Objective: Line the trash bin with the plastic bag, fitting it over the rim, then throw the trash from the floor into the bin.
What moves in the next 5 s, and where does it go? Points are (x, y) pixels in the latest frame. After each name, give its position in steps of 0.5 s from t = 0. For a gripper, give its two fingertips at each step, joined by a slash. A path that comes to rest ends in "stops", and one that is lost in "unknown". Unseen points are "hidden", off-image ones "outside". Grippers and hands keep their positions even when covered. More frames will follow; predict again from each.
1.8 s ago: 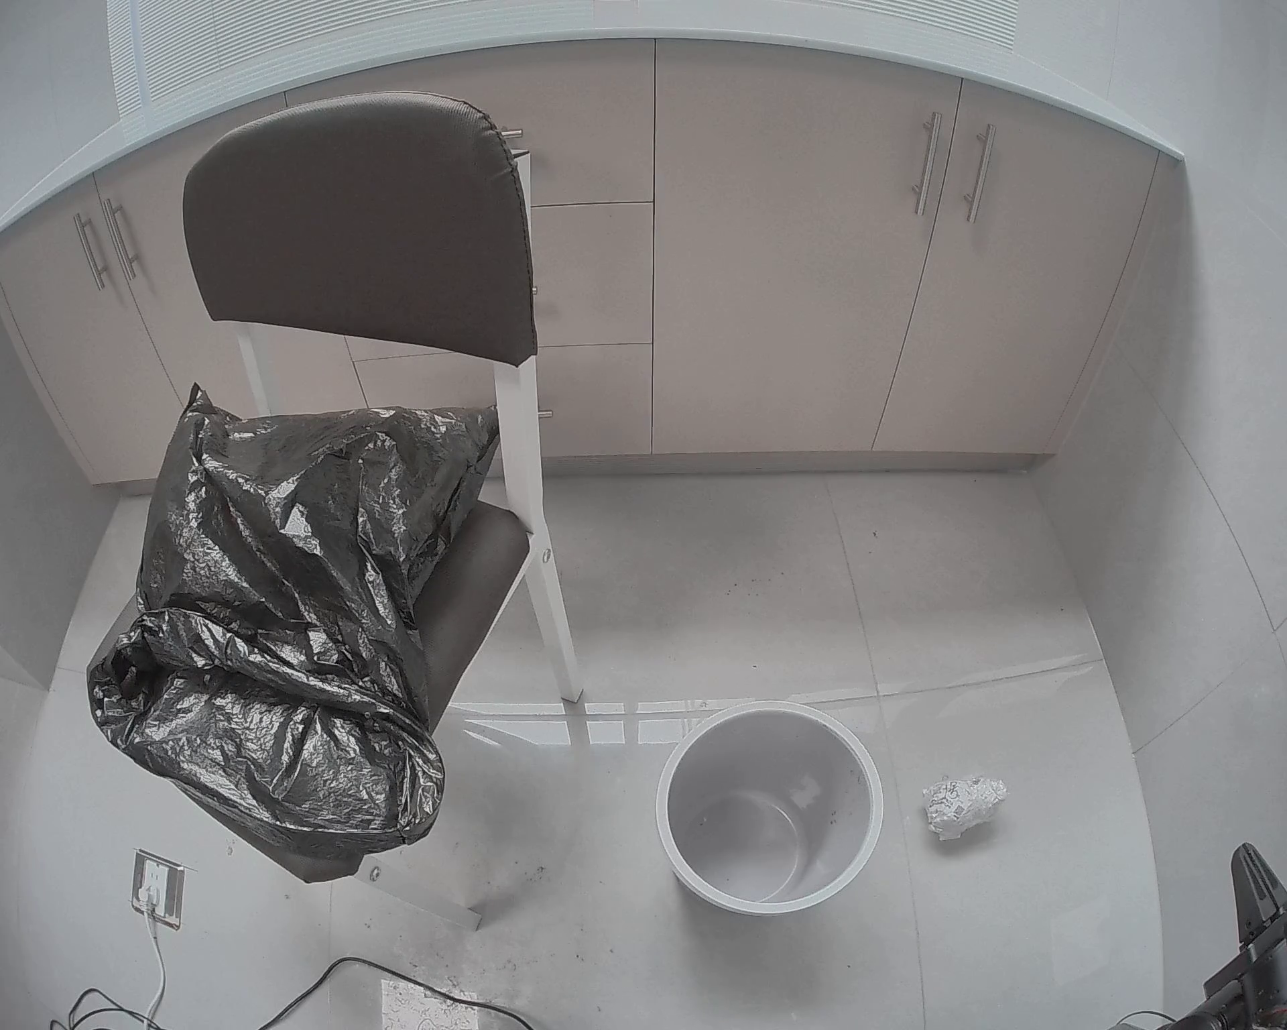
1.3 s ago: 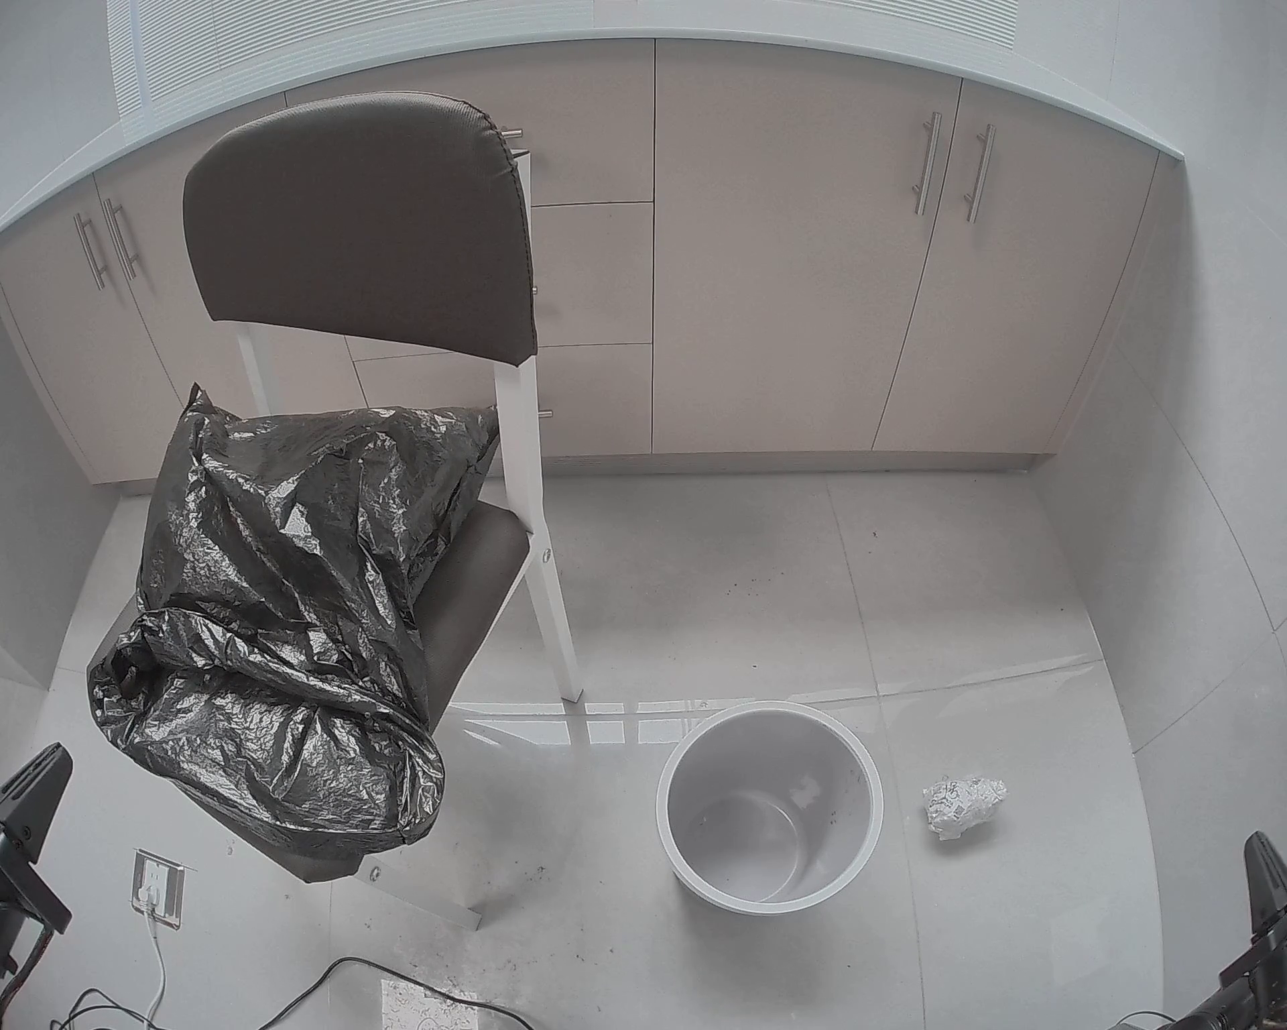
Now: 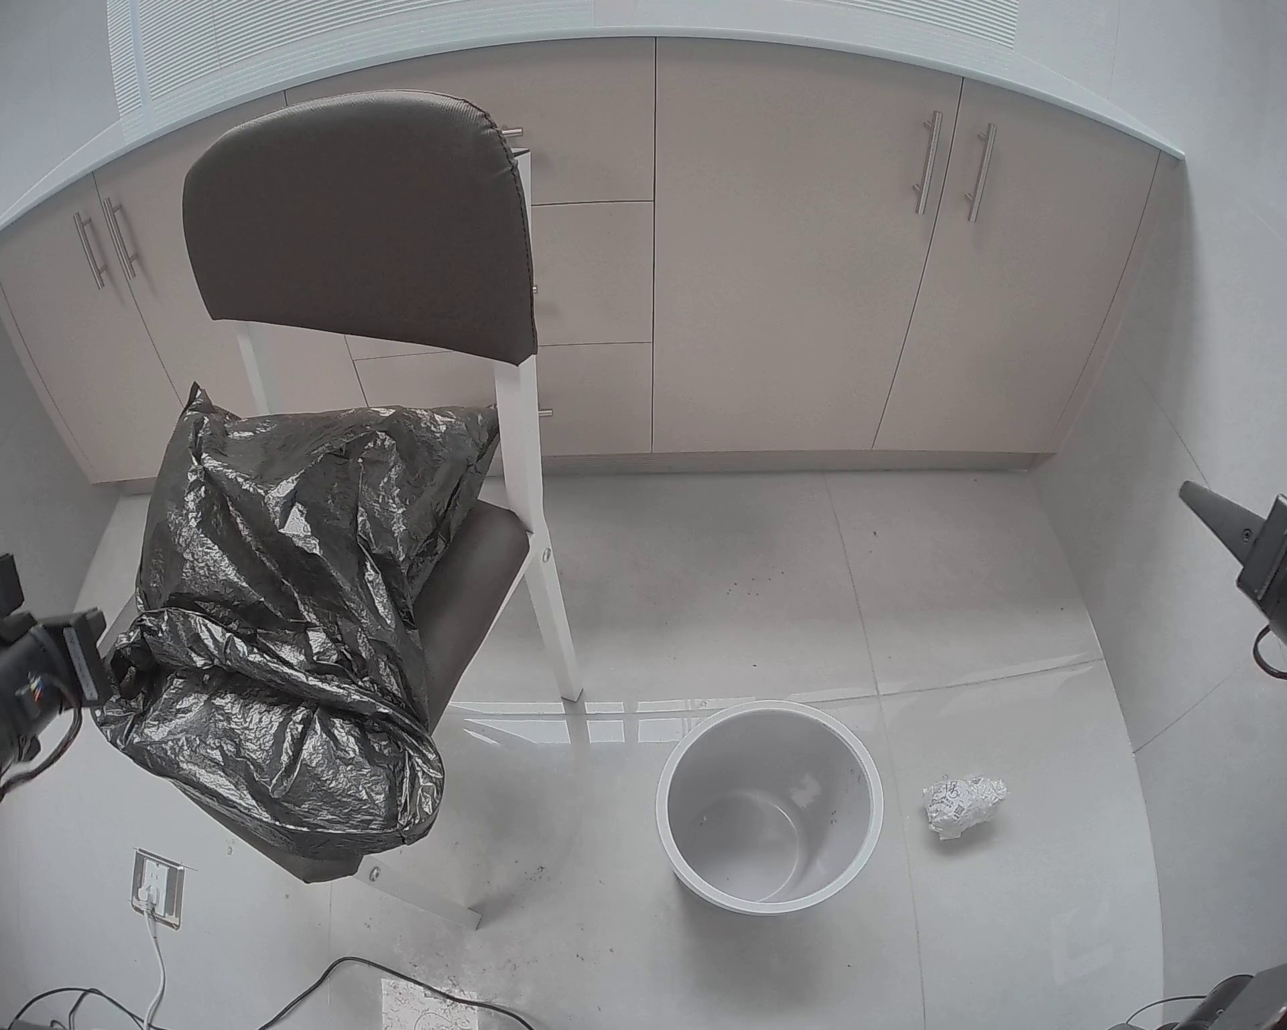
black plastic bag: (294, 616) (294, 616) (294, 616) (294, 616) (299, 615) (329, 609) (358, 604) (392, 604) (442, 630) (481, 657) (496, 663)
robot's left gripper: (96, 616)/(100, 615) (95, 633)/(180, 623) (57, 638)/(135, 646) (68, 643)/(138, 657) (78, 642)/(146, 659) (104, 633)/(136, 641) (145, 622)/(148, 622) (289, 616)/(291, 615) (459, 655)/(460, 653) (451, 546)/(449, 538) (418, 513)/(415, 504)
robot's right gripper: (1186, 483)/(1190, 488) (1082, 539)/(1138, 578) (1084, 527)/(1139, 566) (1084, 527)/(1139, 566) (1079, 532)/(1135, 571) (1074, 536)/(1131, 574) (1076, 530)/(1133, 569) (1058, 542)/(1115, 575) (948, 634)/(1014, 631) (797, 810)/(879, 759) (694, 902)/(781, 829)

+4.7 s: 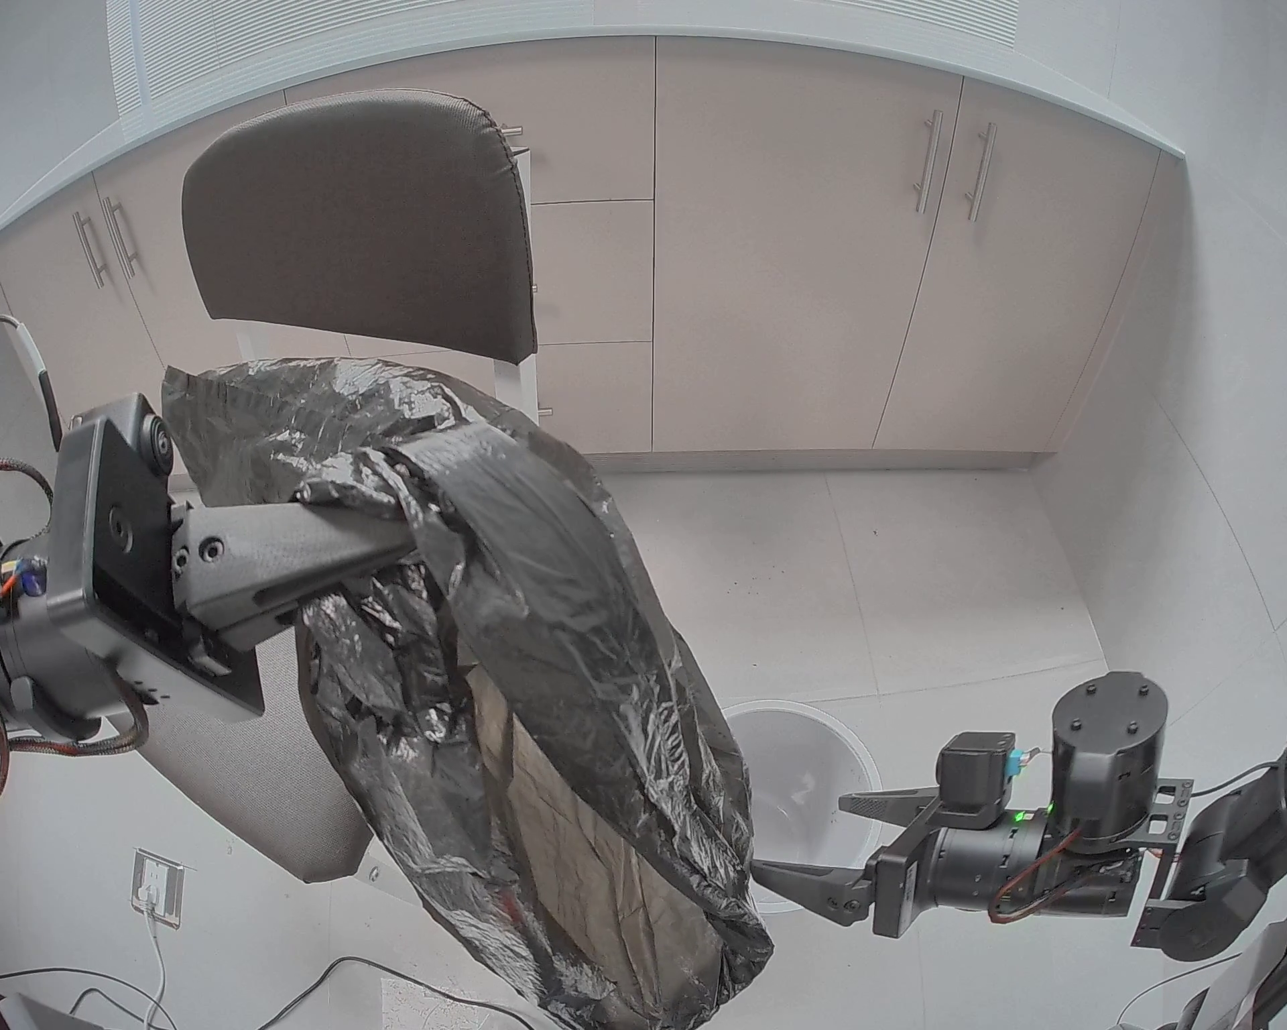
black plastic bag: (493, 668) (499, 660) (511, 654) (499, 651) (500, 656) (553, 631) (664, 671) (779, 714) (854, 741) (855, 752) (849, 766)
robot's left gripper: (429, 522)/(426, 514) (418, 512)/(415, 504) (426, 521)/(424, 513) (426, 524)/(424, 516) (427, 534)/(425, 526) (463, 590)/(462, 585) (603, 747)/(606, 747) (740, 827)/(744, 828) (800, 850)/(804, 850) (807, 829)/(811, 828) (816, 846)/(820, 844)
robot's right gripper: (758, 858)/(843, 797) (701, 959)/(784, 878) (668, 981)/(763, 896) (565, 949)/(677, 874) (560, 941)/(646, 885) (685, 795)/(692, 791) (810, 799)/(817, 794) (916, 679)/(923, 675) (981, 650)/(988, 646) (969, 672)/(977, 668) (958, 685)/(966, 681)

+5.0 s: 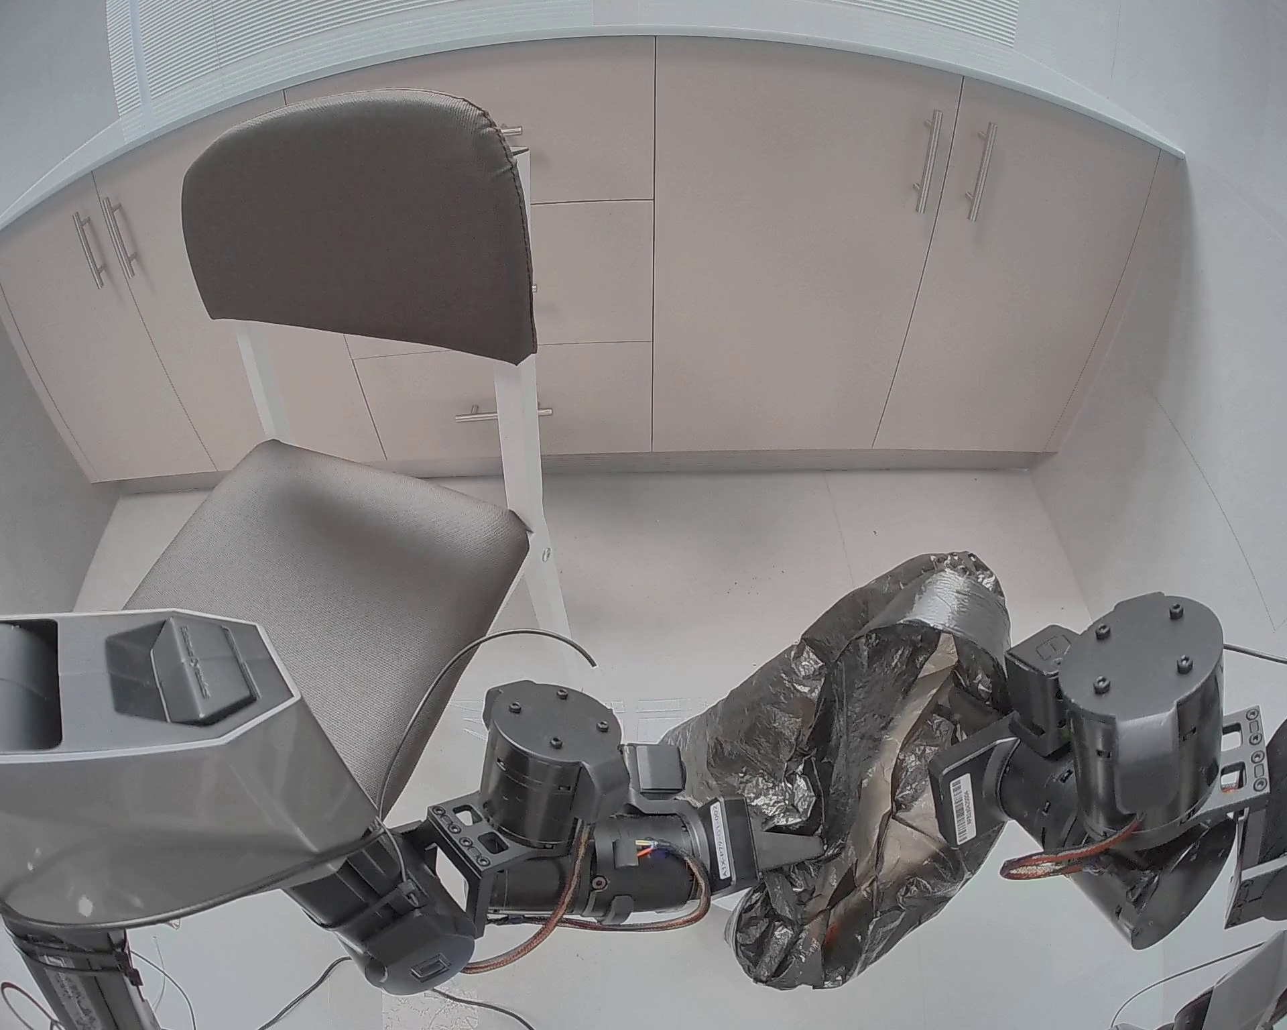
black plastic bag: (849, 766) (875, 785) (908, 773) (931, 764) (920, 760) (892, 760) (864, 760) (828, 757) (788, 751) (792, 769) (788, 793)
robot's left gripper: (816, 846)/(820, 844) (841, 894)/(846, 892) (873, 890)/(877, 888) (886, 879)/(891, 877) (894, 867)/(898, 865) (890, 874)/(895, 872) (854, 862)/(859, 860) (775, 820)/(779, 818) (676, 782)/(680, 780) (645, 765)/(649, 764) (638, 752)/(643, 751)
robot's right gripper: (958, 685)/(966, 681) (1005, 646)/(1013, 643) (1037, 622)/(1044, 619) (1080, 588)/(1087, 585) (1111, 563)/(1118, 561) (1101, 576)/(1108, 573) (1007, 603)/(1014, 601) (905, 620)/(912, 618) (844, 649)/(851, 648) (796, 716)/(803, 714) (789, 805)/(795, 802)

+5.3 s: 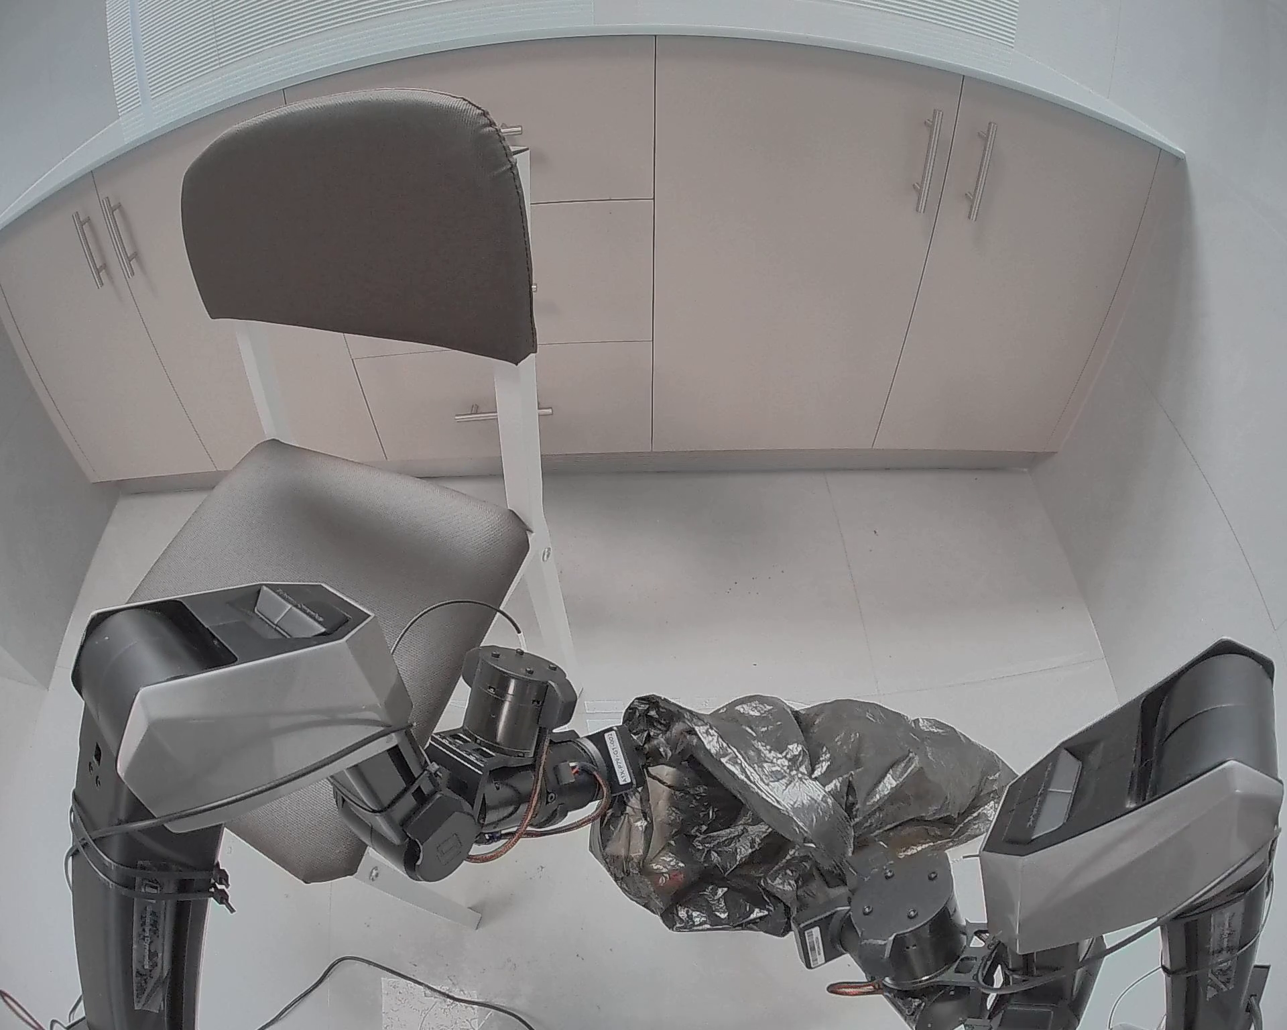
black plastic bag: (786, 807) (788, 826) (788, 824) (788, 821) (784, 823) (781, 824) (775, 825) (763, 827) (748, 830) stops
robot's right gripper: (819, 858)/(825, 855) (834, 901)/(840, 899) (807, 907)/(842, 892) (775, 916)/(876, 870) (893, 813)/(985, 783) (895, 770)/(976, 748) (898, 781)/(950, 767) (907, 772)/(910, 771) (849, 767)/(852, 766) (809, 771)/(812, 769) (777, 751)/(803, 743)

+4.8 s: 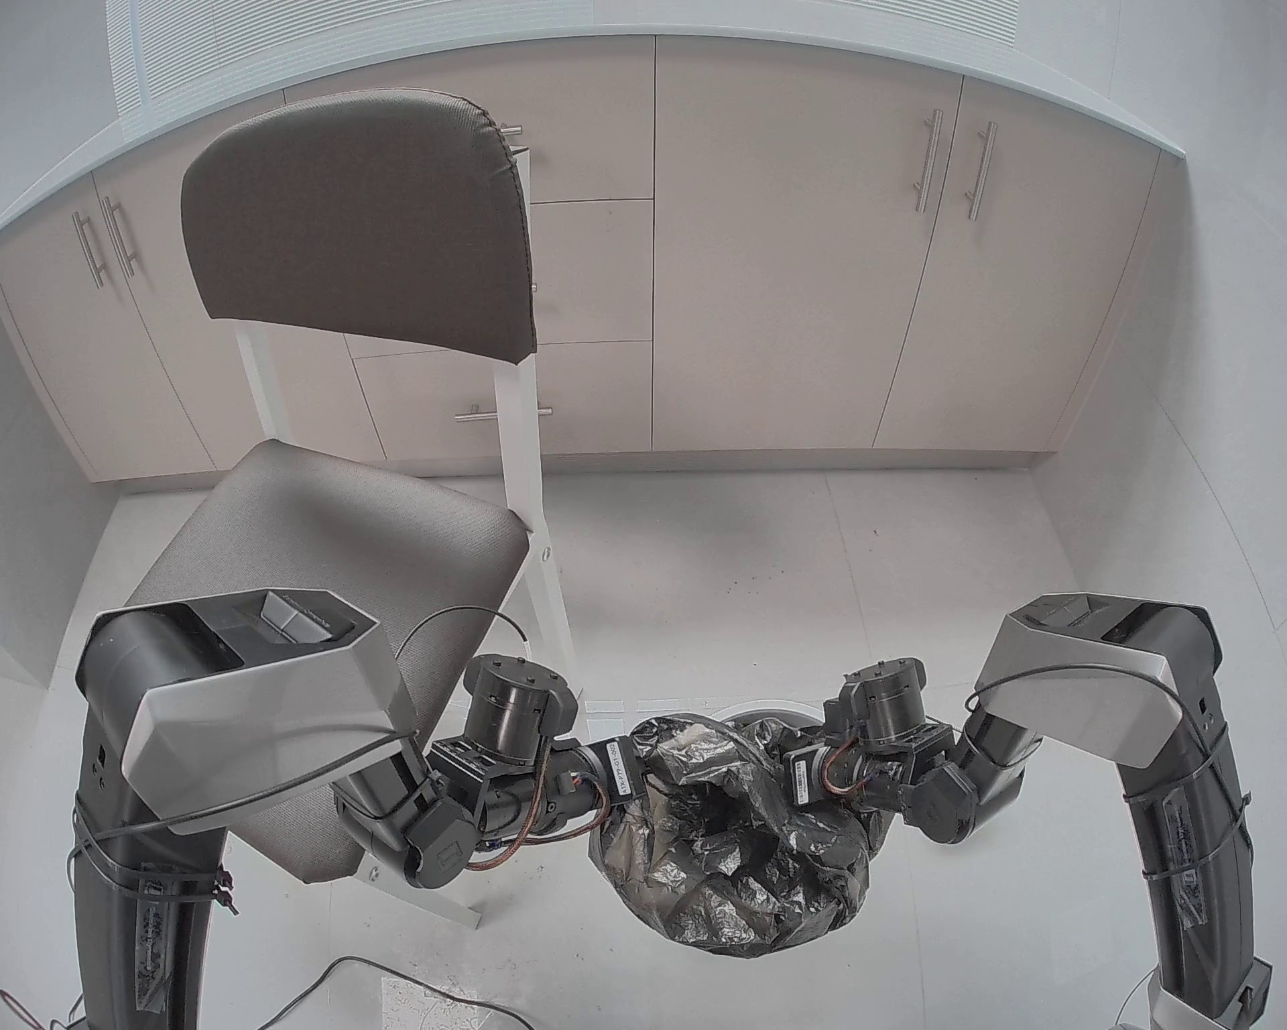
robot's right gripper: (792, 753)/(796, 752) (755, 756)/(834, 738) (791, 722)/(874, 708) (895, 672)/(899, 672) (887, 695)/(890, 695) (864, 709)/(867, 709) (822, 723)/(825, 723) (804, 743)/(808, 743) (800, 724)/(803, 724) (816, 736)/(822, 733) (780, 798)/(846, 756)

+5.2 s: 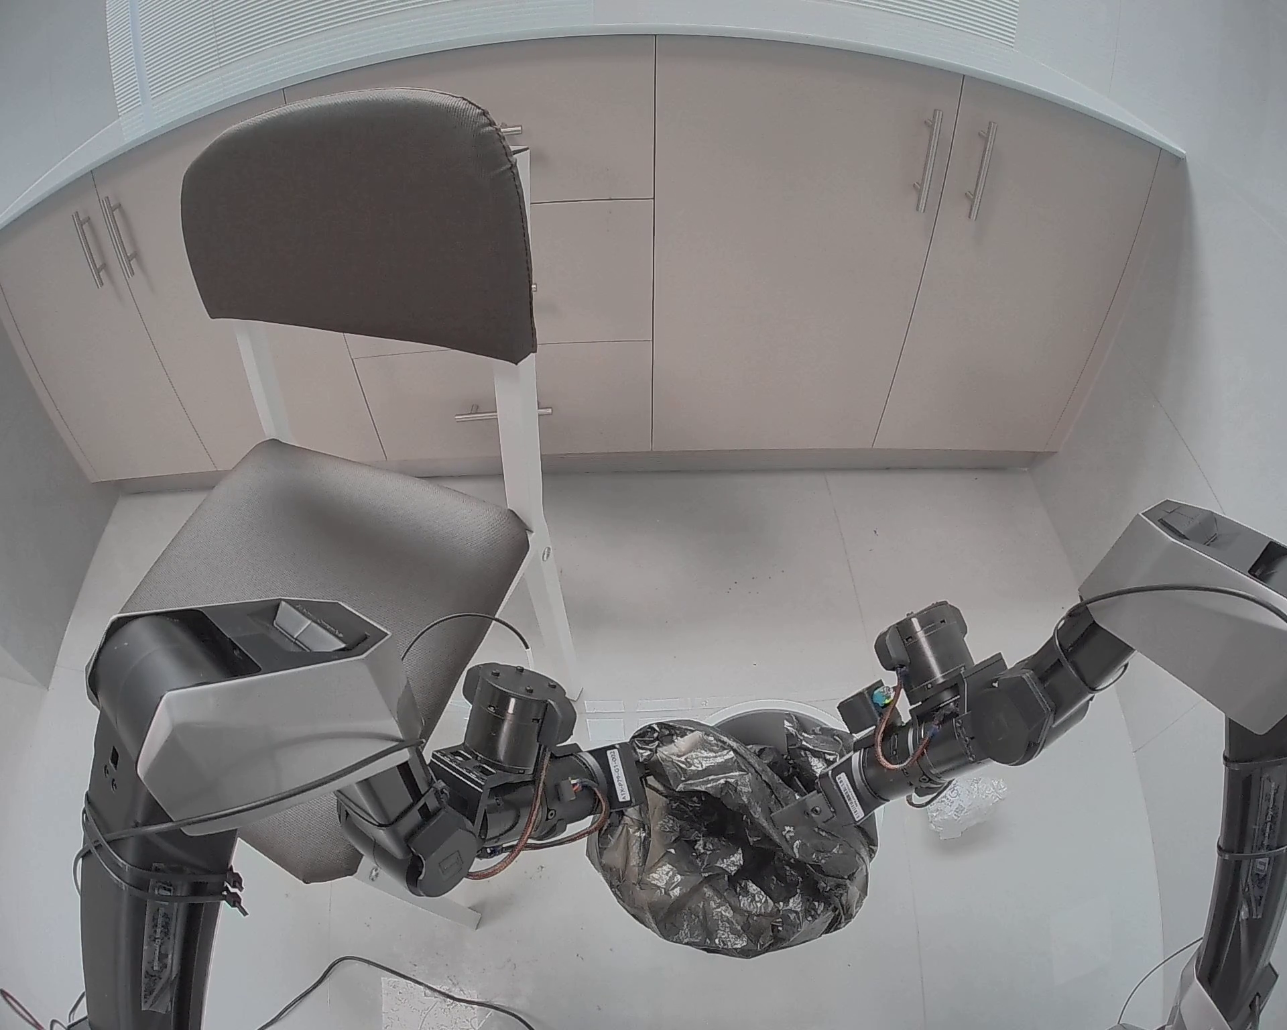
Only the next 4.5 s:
robot's right gripper: (777, 813)/(843, 769) (775, 786)/(840, 747) (770, 790)/(834, 759) (772, 792)/(836, 760) (808, 819)/(867, 776) (811, 822)/(869, 774) (781, 849)/(837, 799) (755, 844)/(812, 793) (761, 854)/(818, 801) (785, 842)/(806, 822)

